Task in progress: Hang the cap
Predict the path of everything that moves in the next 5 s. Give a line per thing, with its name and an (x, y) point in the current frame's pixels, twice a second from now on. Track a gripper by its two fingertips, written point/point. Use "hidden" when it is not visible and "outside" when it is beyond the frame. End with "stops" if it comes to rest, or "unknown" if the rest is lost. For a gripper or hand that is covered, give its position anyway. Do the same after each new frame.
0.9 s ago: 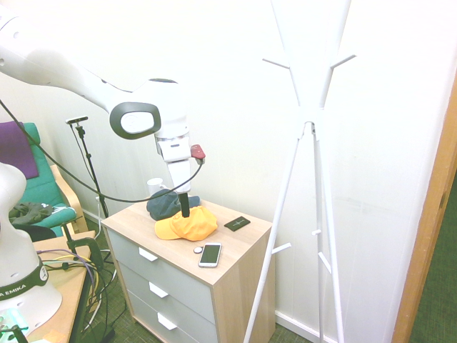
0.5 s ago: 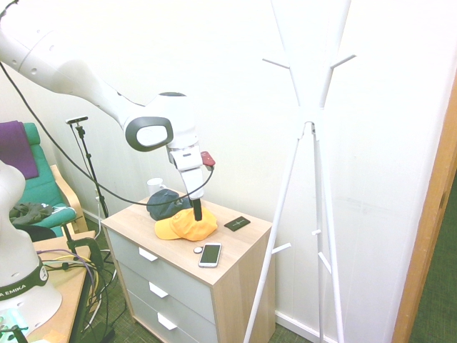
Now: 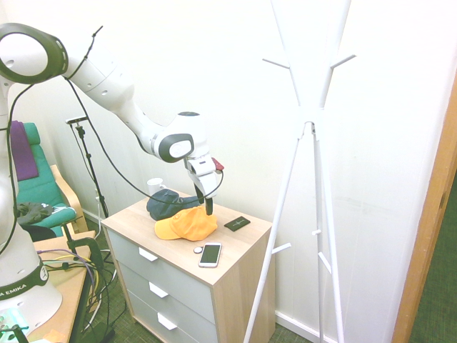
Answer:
yellow cap: (187, 224) (187, 224) (187, 224) (187, 224) (187, 225) (188, 226) (201, 219) (214, 200) (226, 179) (225, 159) (232, 146)
gripper: (209, 213)/(201, 202) (210, 211)/(202, 202) (204, 210)/(196, 202) (205, 211)/(197, 203) (202, 211)/(198, 206) (201, 212)/(199, 211) (208, 201)/(208, 200) (213, 177)/(213, 177) (220, 152)/(220, 152) (217, 131)/(217, 131) (222, 112)/(223, 113)

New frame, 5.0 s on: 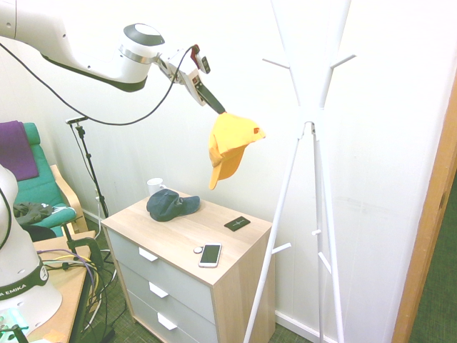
yellow cap: (232, 146) (237, 122) (241, 98) (239, 79) (239, 60) (250, 59) (257, 76) (263, 95) (268, 111) stops
gripper: (222, 112)/(223, 113) (228, 95)/(228, 97) (231, 61)/(232, 63) (227, 42)/(228, 44) (229, 19)/(230, 22) (240, 12)/(241, 14) (255, 48)/(256, 50) (254, 80)/(254, 82) (252, 86)/(252, 88) (250, 87)/(251, 89) (247, 87)/(249, 97)

